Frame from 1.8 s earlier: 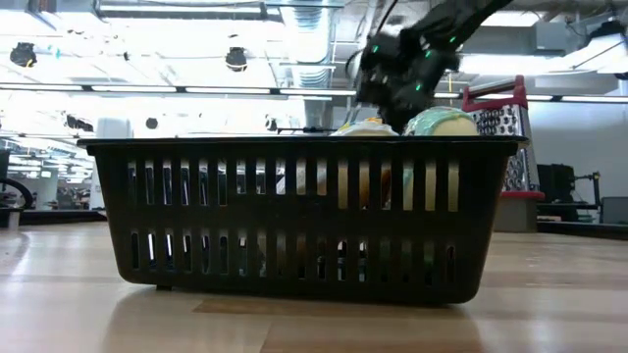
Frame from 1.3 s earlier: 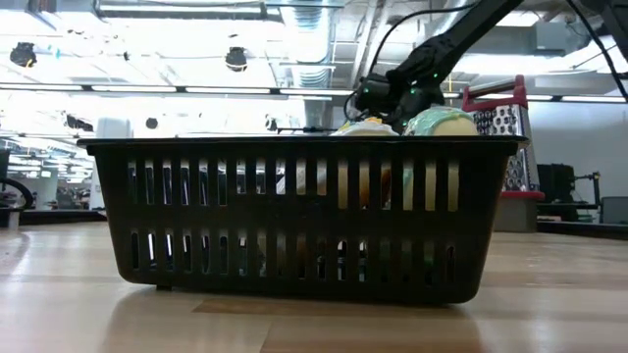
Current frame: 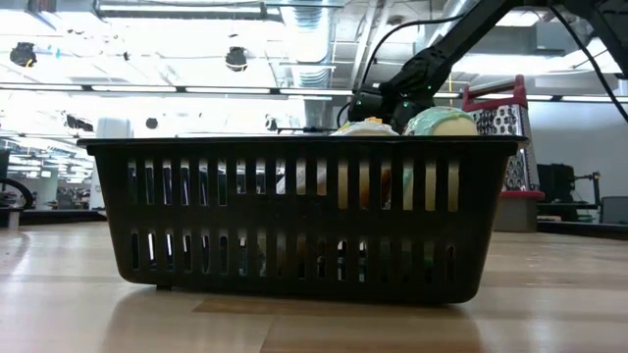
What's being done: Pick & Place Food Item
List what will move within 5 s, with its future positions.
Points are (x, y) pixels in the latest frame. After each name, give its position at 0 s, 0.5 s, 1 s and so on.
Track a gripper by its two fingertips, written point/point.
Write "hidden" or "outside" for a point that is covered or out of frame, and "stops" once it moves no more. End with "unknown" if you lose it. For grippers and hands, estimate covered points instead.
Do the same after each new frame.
robot's right gripper: (366, 213)/(364, 213) (364, 223)/(362, 223) (389, 230)/(386, 230) (429, 183)/(420, 188) (446, 186)/(438, 193) (413, 182)/(431, 190) (431, 190)/(470, 200) (427, 213)/(468, 227) (418, 232)/(459, 246) (423, 233)/(454, 243) (414, 162)/(436, 176)

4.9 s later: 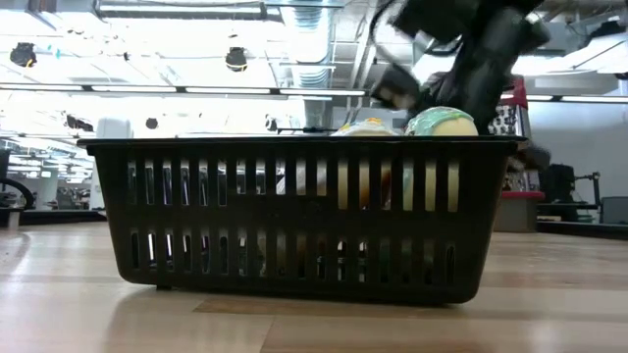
blue-frosted donut: hidden (381, 24) (360, 48) (359, 32) (325, 11) (300, 29) (290, 50) (283, 82) (273, 117) (265, 155) (256, 170)
robot's right gripper: (411, 194)/(432, 205) (438, 22)/(465, 45) (372, 79)/(407, 98) (369, 41)/(403, 58) outside/(401, 2) (303, 41)/(352, 51) (321, 57)/(363, 63) (298, 113)/(340, 119) (302, 103)/(352, 112) (279, 99)/(342, 111) (336, 106)/(382, 110)

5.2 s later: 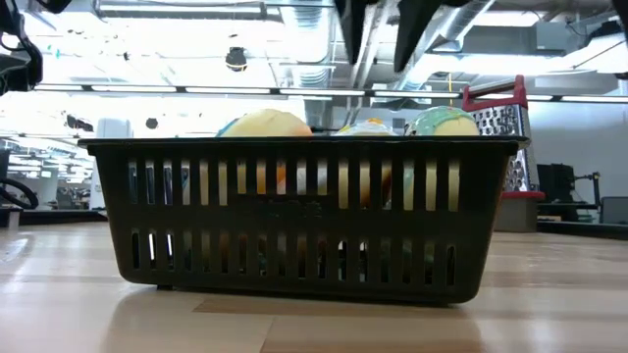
robot's left gripper: outside outside (156, 124)/(157, 125) (155, 168)/(155, 176) (151, 173)/(171, 167) (157, 189)/(167, 178) (165, 213)/(174, 202) (169, 223)/(177, 212) (161, 221)/(163, 218) (195, 176)/(195, 175) (228, 78)/(228, 77)
robot's right gripper: (354, 70)/(394, 77) (362, 60)/(385, 68) (399, 17)/(414, 34) outside/(423, 20) outside/(420, 14) outside/(424, 7) outside/(424, 11) outside/(423, 12) outside/(421, 14) outside outside

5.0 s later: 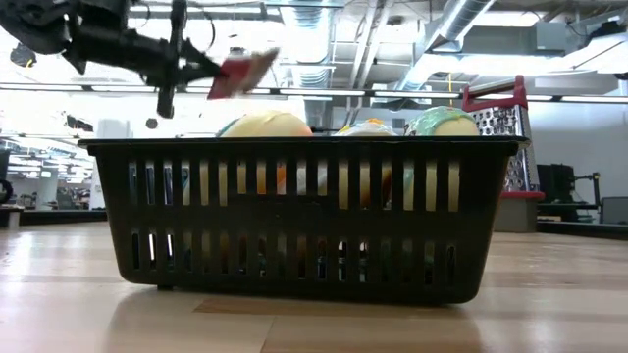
red snack packet: (242, 75) (272, 34) (291, 28) (291, 24) (300, 23) (349, 39) (473, 31) hidden hidden hidden hidden
robot's left gripper: (228, 78)/(228, 77) (259, 33)/(259, 32) (277, 28)/(277, 27) (276, 24)/(276, 23) (273, 21)/(273, 9) (231, 34)/(234, 10) (219, 38)/(222, 15) (221, 38)/(225, 17) (233, 37)/(236, 18) (239, 30)/(242, 10) (238, 19)/outside
robot's right gripper: outside outside outside/(314, 24) (300, 10)/(306, 26) (303, 16)/(303, 18) (322, 39)/(323, 40) outside outside outside outside outside

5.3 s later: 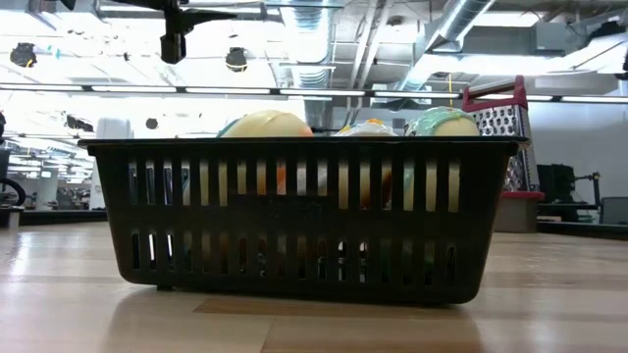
black plastic basket: (302, 216) (302, 216) (302, 216) (302, 216) (302, 216) (302, 216) (302, 216) (302, 216) (295, 215) (283, 214) (280, 214)
robot's left gripper: (238, 15)/outside (238, 15)/outside (238, 15)/outside (238, 19)/outside (238, 18)/outside (238, 17)/outside (238, 17)/outside (238, 15)/outside (237, 9)/outside outside outside
robot's right gripper: outside outside outside (613, 105)/(613, 108) (618, 153)/(618, 153) outside (510, 104)/(510, 104) (525, 97)/(525, 97) (489, 179)/(489, 179) (429, 201)/(429, 201) (440, 163)/(440, 163)

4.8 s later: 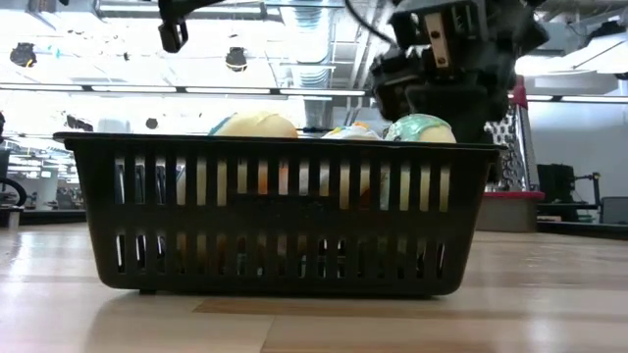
robot's left gripper: outside (212, 6)/(212, 5) (180, 52)/(180, 52) (153, 61)/(153, 61) (145, 67)/(145, 67) (155, 98)/(155, 97) (155, 120)/(155, 120) stops
robot's right gripper: (419, 189)/(419, 189) (451, 121)/(451, 121) (432, 69)/(432, 69) (436, 64)/(436, 64) (442, 60)/(442, 60) (399, 94)/(399, 94) (425, 24)/(425, 24) (495, 79)/(495, 79) (512, 60)/(512, 60) (512, 77)/(512, 77) (512, 76)/(512, 76)

